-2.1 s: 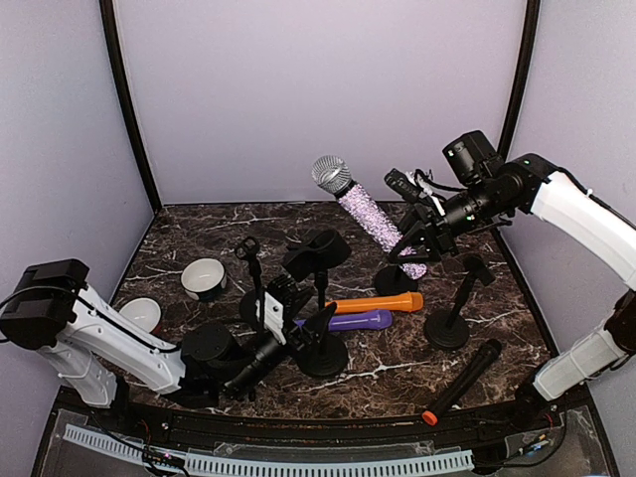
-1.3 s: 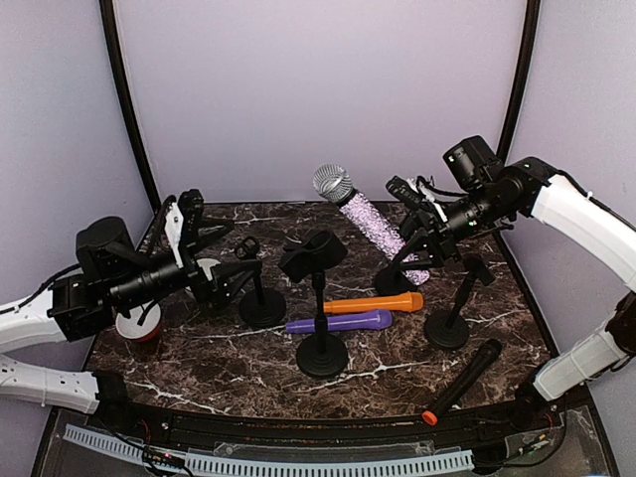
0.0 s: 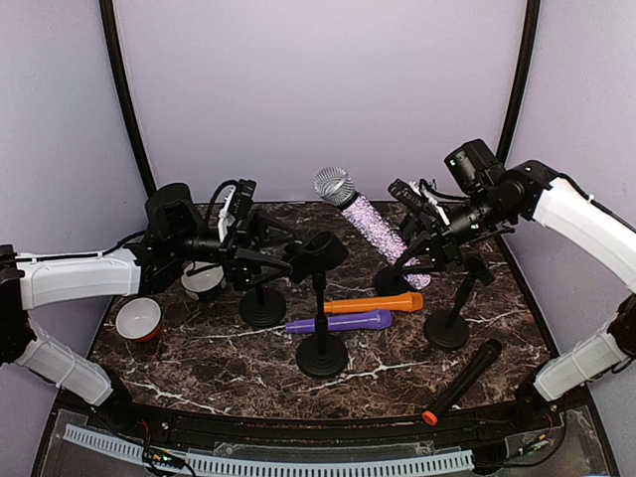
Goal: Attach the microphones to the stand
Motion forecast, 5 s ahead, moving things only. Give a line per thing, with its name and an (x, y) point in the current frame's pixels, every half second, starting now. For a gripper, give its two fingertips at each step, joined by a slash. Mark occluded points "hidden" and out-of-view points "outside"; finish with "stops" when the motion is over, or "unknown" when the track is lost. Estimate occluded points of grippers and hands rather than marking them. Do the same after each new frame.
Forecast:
glittery pink microphone: (371, 226) (370, 226) (370, 226) (372, 213) (353, 226) (342, 245) (339, 242) (330, 223) (314, 156) (318, 138) (312, 146)
tall black stand with spring clamp: (320, 304) (320, 304) (322, 303) (326, 304) (332, 305) (333, 305) (333, 306) (332, 297) (315, 224) (320, 198) (312, 202)
robot's left gripper: (300, 237)/(289, 271) (306, 242)/(298, 273) (308, 250)/(303, 270) (308, 255)/(307, 265) (315, 256)/(315, 268) (317, 254)/(317, 265) (317, 248)/(318, 267) (287, 232)/(291, 271) (222, 216)/(237, 256) (218, 222)/(237, 255) (207, 224)/(233, 251)
robot's right gripper: (394, 268)/(391, 257) (393, 269)/(390, 257) (393, 269)/(390, 257) (397, 260)/(392, 248) (373, 278)/(369, 266) (364, 289)/(362, 277) (360, 287)/(358, 275) (354, 270)/(351, 260) (341, 201)/(339, 187) (327, 172)/(334, 164) (316, 181)/(324, 175)

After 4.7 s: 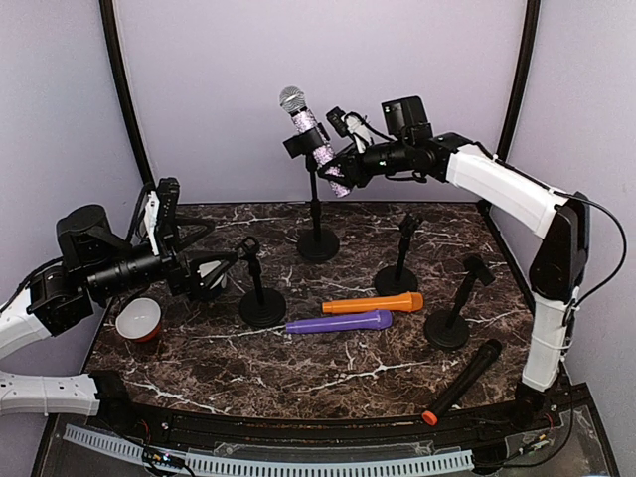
glittery pink microphone: (314, 140) (310, 151) (315, 156) stops
purple microphone: (343, 322) (343, 322) (343, 322) (343, 322) (343, 322) (343, 322) (343, 322) (343, 322) (344, 324) (353, 305) (347, 276)
robot's left gripper: (215, 224)/(237, 255) (204, 233)/(230, 259) (200, 236)/(229, 259) (242, 240)/(272, 260) (306, 216)/(340, 250) (336, 238)/(358, 270) (316, 302)/(326, 327) (305, 312)/(311, 336) (304, 330)/(306, 340) (309, 329)/(311, 342) (302, 308)/(307, 320)
robot's right gripper: (321, 171)/(329, 164) (315, 179)/(324, 173) (318, 163)/(333, 153) (365, 185)/(378, 170) (409, 266)/(409, 238) (418, 296)/(417, 267) (420, 319)/(419, 294) (419, 316)/(417, 291) (419, 315)/(417, 290) (422, 273)/(419, 246) (406, 240)/(395, 212)

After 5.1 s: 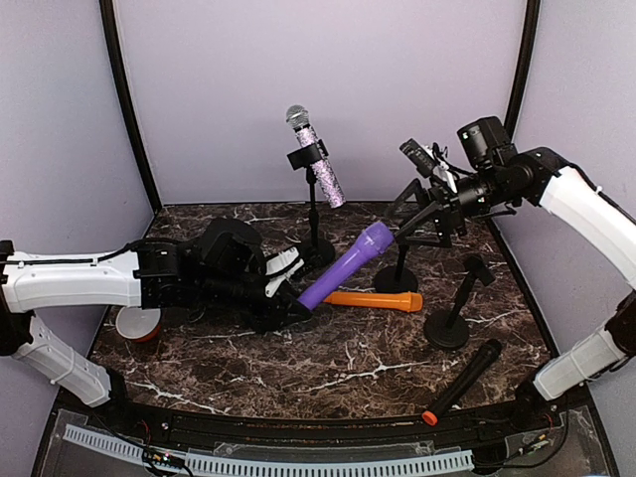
purple microphone: (344, 267) (340, 267) (344, 258) (344, 256) (346, 257) (358, 261) (375, 264) (377, 264) (378, 264) (381, 248) (382, 245)
short black stand with ring holder: (259, 291) (259, 291) (259, 291) (259, 291) (259, 291) (259, 291) (259, 291) (263, 295) (274, 305) (296, 316) (303, 322)
robot's left gripper: (304, 303)/(310, 315) (303, 305)/(309, 317) (308, 299)/(314, 311) (309, 297)/(315, 309) (309, 297)/(316, 311) (255, 267)/(279, 289) (223, 271)/(246, 282) (247, 263)/(263, 270) (258, 265)/(266, 268) (293, 285)/(302, 290) (301, 293)/(312, 298)
robot's right gripper: (396, 239)/(386, 216) (370, 236)/(364, 219) (362, 242)/(359, 227) (360, 242)/(357, 230) (357, 239)/(354, 231) (384, 235)/(382, 226) (395, 244)/(392, 234) (398, 244)/(395, 233) (398, 246)/(395, 234) (398, 229)/(397, 217) (397, 228)/(396, 216)

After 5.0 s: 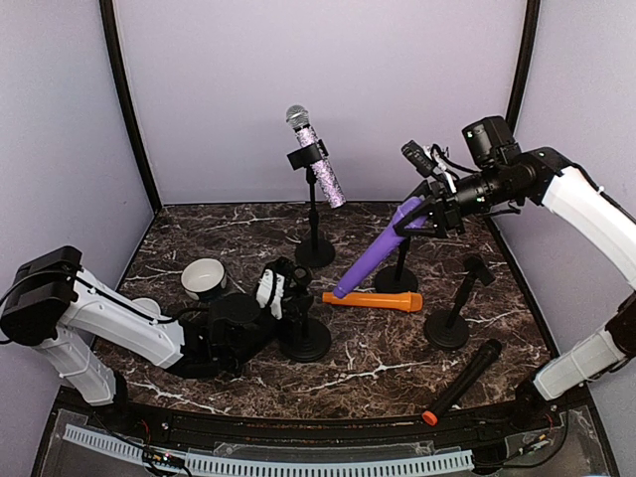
purple microphone: (382, 245) (373, 222) (354, 215) (350, 222) (346, 229) (343, 234) (338, 239) (328, 245) (319, 247) (316, 255) (313, 262)
robot's left gripper: (301, 293)/(312, 298) (287, 295)/(311, 305) (294, 289)/(311, 295) (302, 290)/(312, 293) (302, 290)/(311, 293) (302, 290)/(311, 294) (302, 291)/(312, 295) (301, 291)/(311, 295) (296, 287)/(305, 289) stops
robot's right gripper: (397, 228)/(396, 216) (385, 201)/(386, 191) (364, 199)/(367, 186) (370, 195)/(371, 179) (362, 209)/(362, 192) (352, 225)/(351, 206) (348, 240)/(341, 216) (337, 256)/(334, 232) (324, 255)/(324, 232) (319, 261)/(318, 238) (316, 272)/(316, 250)

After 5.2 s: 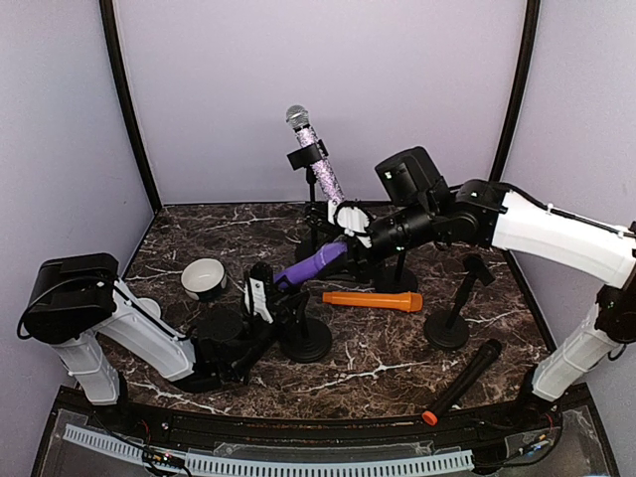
purple microphone: (312, 265) (316, 269) (315, 271) (304, 264) (297, 248) (290, 232) (283, 218) (278, 212) stops
short black stand with ring holder: (301, 324) (301, 324) (301, 324) (300, 318) (297, 302) (294, 286) (286, 269) (281, 263) stops
robot's left gripper: (297, 291)/(306, 293) (300, 293)/(309, 296) (300, 292)/(309, 295) (300, 292)/(309, 295) (285, 295)/(316, 303) (262, 314)/(296, 322) (253, 315)/(288, 322) (253, 317)/(292, 327) (257, 311)/(300, 323) (302, 302)/(341, 324) (321, 306)/(356, 330)
robot's right gripper: (321, 282)/(321, 260) (331, 293)/(332, 270) (324, 291)/(324, 268) (317, 294)/(315, 271) (317, 281)/(317, 258) (297, 239)/(304, 220) (278, 217)/(287, 200) (273, 213)/(290, 185) (323, 195)/(340, 160) (426, 222)/(438, 200) (426, 238)/(440, 219)

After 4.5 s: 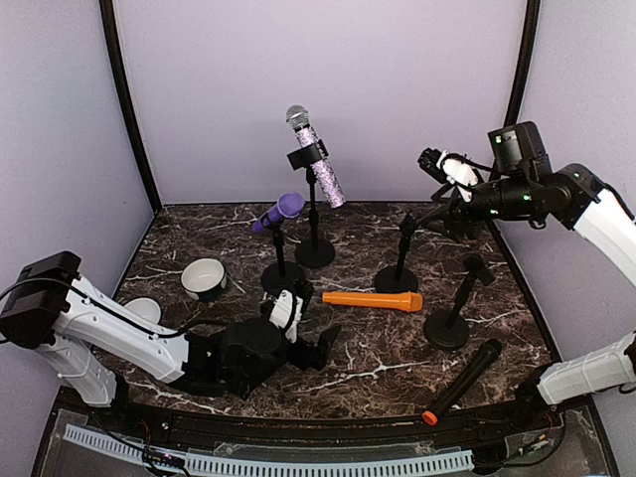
short black stand with clip holder: (399, 262) (399, 262) (399, 262) (399, 262) (389, 267) (375, 282) (344, 327) (333, 330) stops
robot's left gripper: (298, 303)/(338, 326) (321, 306)/(356, 330) (312, 313)/(347, 334) (306, 314)/(342, 333) (303, 313)/(339, 331) (302, 308)/(338, 330) (317, 309)/(344, 335) (323, 308)/(348, 329) (327, 305)/(349, 320) (314, 309)/(336, 324) (295, 295)/(317, 309)
robot's right gripper: (422, 222)/(434, 199) (428, 237)/(441, 217) (405, 231)/(417, 213) (401, 224)/(410, 214) (408, 204)/(418, 193) (380, 235)/(387, 218) (335, 282)/(340, 263) (325, 292)/(334, 263) (347, 279)/(349, 248) (339, 302)/(337, 277) (344, 311)/(341, 286)

